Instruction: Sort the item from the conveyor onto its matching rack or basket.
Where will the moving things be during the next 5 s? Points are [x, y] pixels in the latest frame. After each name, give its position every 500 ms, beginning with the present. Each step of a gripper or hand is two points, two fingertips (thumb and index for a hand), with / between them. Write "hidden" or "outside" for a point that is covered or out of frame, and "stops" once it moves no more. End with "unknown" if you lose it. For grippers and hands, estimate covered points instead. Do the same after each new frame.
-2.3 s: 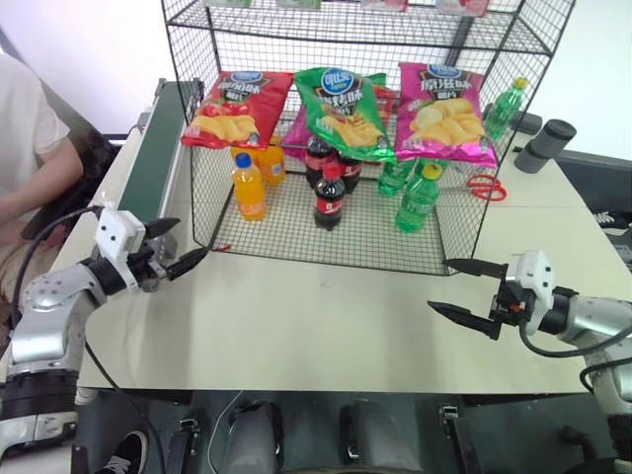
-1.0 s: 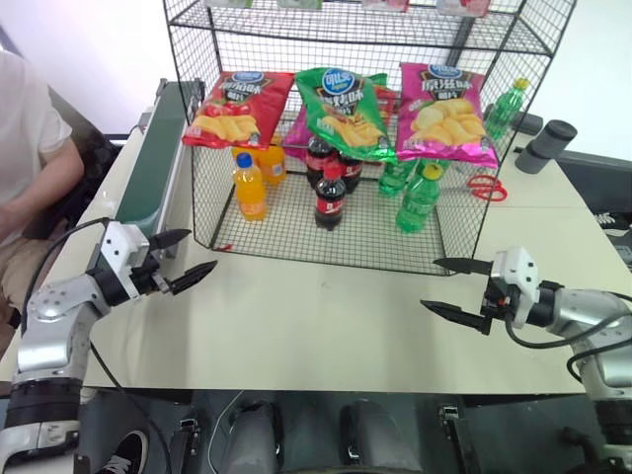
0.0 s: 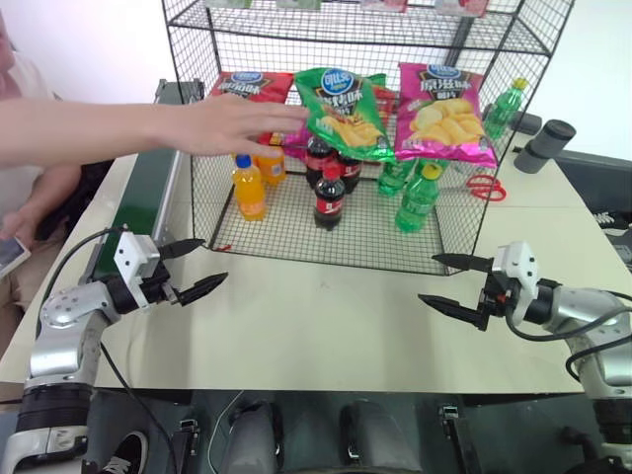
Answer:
green chip bag: [343, 113] [264, 107] [111, 76] [42, 98] [52, 104] [124, 112] [168, 112] [162, 125] [154, 142] [147, 162] [138, 184]
left gripper: [205, 241]/[229, 274] [208, 241]/[232, 274] [212, 239]/[235, 273] [212, 236]/[235, 270] [212, 239]/[234, 274] [210, 244]/[233, 278] [211, 244]/[233, 278] [207, 257]/[227, 290] [178, 257]/[203, 291] [137, 261]/[162, 303] [108, 259]/[134, 301]
right gripper: [431, 257]/[417, 295] [428, 257]/[414, 296] [422, 259]/[409, 297] [417, 259]/[405, 298] [414, 259]/[401, 298] [412, 260]/[399, 300] [412, 261]/[399, 301] [406, 257]/[393, 297] [389, 258]/[380, 299] [342, 255]/[337, 299] [321, 258]/[318, 303]
hand on the right: [283, 153]/[310, 113] [198, 120]/[222, 88] [10, 61]/[27, 35] outside [56, 76]/[68, 59] [134, 93]/[148, 78] [192, 97]/[204, 92] [107, 140]/[119, 131] outside outside outside
hand on the left: [2, 236]/[27, 250] [2, 236]/[26, 250] [1, 240]/[18, 256] [1, 248]/[7, 267] [1, 249]/[4, 270] [1, 245]/[4, 266] [1, 243]/[4, 264] [1, 244]/[5, 264] [1, 233]/[8, 255] outside outside

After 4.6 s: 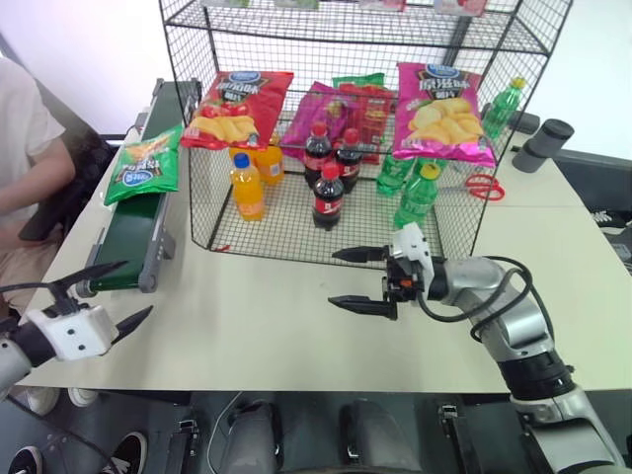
green chip bag: [145, 166] [137, 189] [128, 211] [125, 239] [122, 250] [147, 241] [219, 245] [283, 229] [297, 231] [315, 192] [333, 153]
left gripper: [128, 262]/[153, 306] [103, 258]/[129, 300] [78, 254]/[105, 294] [96, 257]/[122, 294] [111, 268]/[118, 281] [129, 252]/[128, 265] [200, 266]/[193, 263] [254, 251]/[247, 249] [264, 250]/[257, 248] [249, 235]/[239, 224] [234, 219]/[221, 199]
right gripper: [331, 255]/[327, 299] [319, 259]/[316, 304] [307, 264]/[304, 309] [314, 259]/[310, 302] [316, 255]/[311, 302] [318, 255]/[313, 301] [347, 257]/[346, 295] [363, 259]/[365, 291] [355, 276]/[354, 287] [364, 240]/[362, 248] [373, 203]/[370, 209]

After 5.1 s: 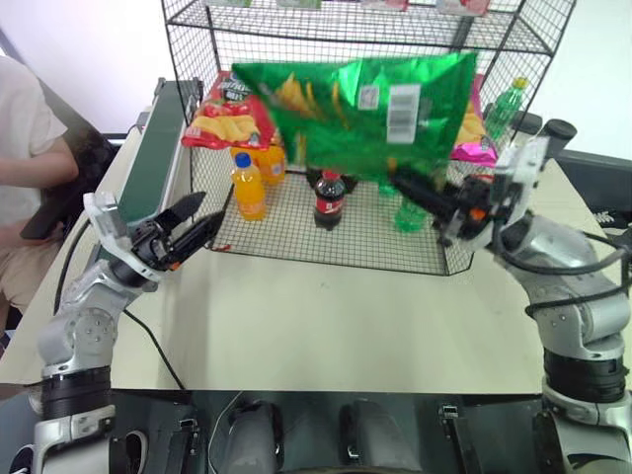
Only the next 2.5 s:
left gripper: [224, 211]/[205, 193] [245, 217]/[220, 194] [264, 223]/[233, 197] [270, 225]/[239, 199] [269, 229]/[238, 204] [251, 246]/[221, 223]
right gripper: [390, 170]/[388, 176] [393, 134]/[395, 139] [392, 106]/[396, 112] [384, 102]/[389, 114] [388, 123]/[387, 153] [412, 179]/[378, 218]
hand on the right: outside outside outside [71, 151]/[86, 162] [129, 128]/[144, 129] [131, 130]/[145, 129]

